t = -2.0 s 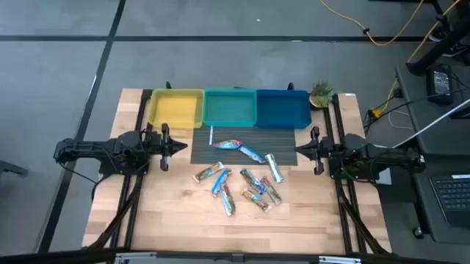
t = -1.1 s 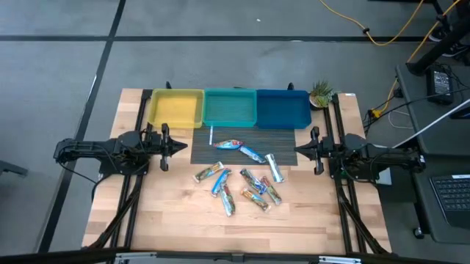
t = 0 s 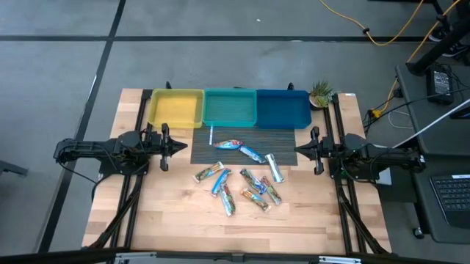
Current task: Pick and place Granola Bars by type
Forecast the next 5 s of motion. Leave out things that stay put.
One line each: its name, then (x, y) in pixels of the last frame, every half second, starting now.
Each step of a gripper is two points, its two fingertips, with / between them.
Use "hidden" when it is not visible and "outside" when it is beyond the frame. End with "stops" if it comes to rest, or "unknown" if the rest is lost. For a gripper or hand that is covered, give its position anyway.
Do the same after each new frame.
robot's left gripper: (188, 146)/(188, 146) (188, 146)/(188, 146) (188, 146)/(188, 146) (188, 146)/(188, 146) (185, 136)/(185, 137) (179, 116)/(180, 117) (213, 116)/(213, 117) (222, 127)/(225, 133) (218, 137)/(219, 145) (221, 142)/(221, 150) (220, 142)/(221, 147)
robot's right gripper: (295, 149)/(295, 149) (295, 149)/(295, 149) (295, 149)/(295, 149) (295, 149)/(295, 149) (295, 149)/(295, 149) (302, 137)/(302, 137) (302, 125)/(302, 125) (298, 131)/(299, 123) (292, 133)/(295, 123) stops

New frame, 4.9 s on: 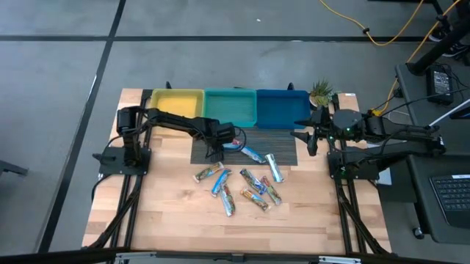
blue granola bar: (228, 144) (230, 144) (247, 117) (222, 111) (198, 105) (183, 104) (181, 110) (180, 115) (179, 117) hidden (179, 117)
robot's left gripper: (220, 142)/(221, 148) (223, 142)/(223, 143) (235, 117)/(235, 118) (191, 94)/(192, 95) (168, 89)/(168, 89) (176, 112)/(177, 112) (173, 115)/(174, 115) (173, 112)/(176, 115) (198, 111)/(200, 114) (209, 134)/(210, 139) (201, 167)/(202, 171)

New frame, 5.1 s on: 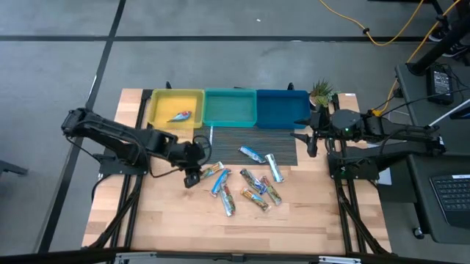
green and orange granola bar: (209, 172) (209, 172) (210, 172) (210, 171) (211, 170) (215, 132) (218, 115) (223, 99) (227, 102) (228, 109) (228, 112)
robot's left gripper: (201, 169)/(202, 174) (200, 170)/(204, 178) (204, 172)/(207, 181) (204, 173)/(207, 179) (206, 173)/(206, 174) (213, 137)/(213, 139) (212, 122)/(212, 123) (226, 98)/(226, 99) (227, 106)/(228, 107) (227, 115)/(228, 116) (226, 113)/(228, 117)

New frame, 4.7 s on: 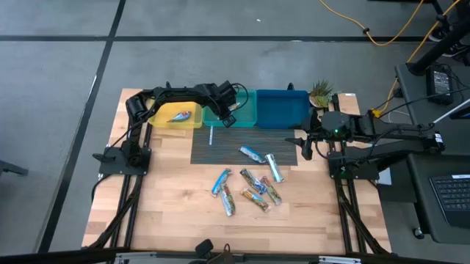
blue and white granola bar: (252, 154) (252, 154) (252, 154) (252, 154) (252, 154) (252, 154) (252, 154) (252, 154) (251, 144) (259, 122) (279, 103)
robot's left gripper: (227, 115)/(228, 116) (227, 113)/(230, 117) (225, 112)/(227, 117) (201, 112)/(201, 118) (187, 111)/(187, 118) stops
robot's right gripper: (286, 139)/(288, 128) (285, 141)/(287, 130) (280, 149)/(280, 138) (271, 147)/(272, 134) (260, 150)/(264, 136) (258, 164)/(263, 152) (255, 166)/(260, 154) (257, 161)/(259, 157) (258, 154)/(259, 152) (265, 128)/(266, 126) (284, 115)/(285, 113)

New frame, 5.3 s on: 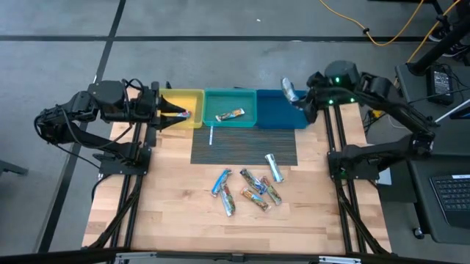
blue and white granola bar: (291, 93) (296, 88) (285, 101) (284, 110) (283, 115) stops
robot's left gripper: (186, 111)/(186, 118) (188, 110)/(189, 116) (197, 114)/(198, 120) (199, 115)/(200, 121) (199, 115)/(200, 121) (201, 125)/(203, 130) (210, 154)/(211, 159) (219, 178)/(220, 182) (222, 178)/(226, 184) (225, 170)/(231, 177) (224, 173)/(229, 180)
robot's right gripper: (294, 103)/(294, 102) (298, 98)/(299, 97) (288, 110)/(289, 109) (287, 118)/(288, 116) (285, 119)/(288, 115) (283, 113)/(286, 107) (275, 119)/(276, 113) (275, 118)/(276, 112) (274, 123)/(275, 117) stops

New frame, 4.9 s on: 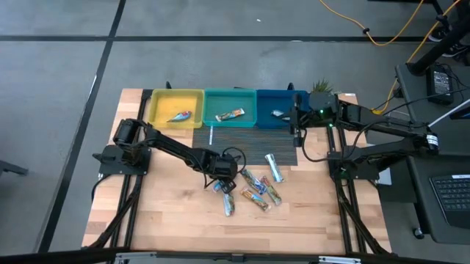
blue granola bar: (222, 180) (222, 179) (231, 152) (231, 130) (207, 102) (186, 84) (178, 97) (173, 106) (173, 108) stops
robot's left gripper: (224, 173)/(229, 180) (226, 175)/(228, 178) (241, 159)/(242, 160) (234, 131)/(235, 132) (211, 99)/(211, 100) (189, 77)/(190, 78) (176, 97)/(177, 98) (170, 103)/(171, 103) (171, 104)/(173, 105) (185, 100)/(188, 102) (214, 111)/(215, 114)
robot's right gripper: (274, 125)/(274, 119) (274, 125)/(274, 119) (274, 125)/(274, 119) (274, 123)/(274, 116) (274, 118)/(274, 111) (274, 114)/(275, 107) stops

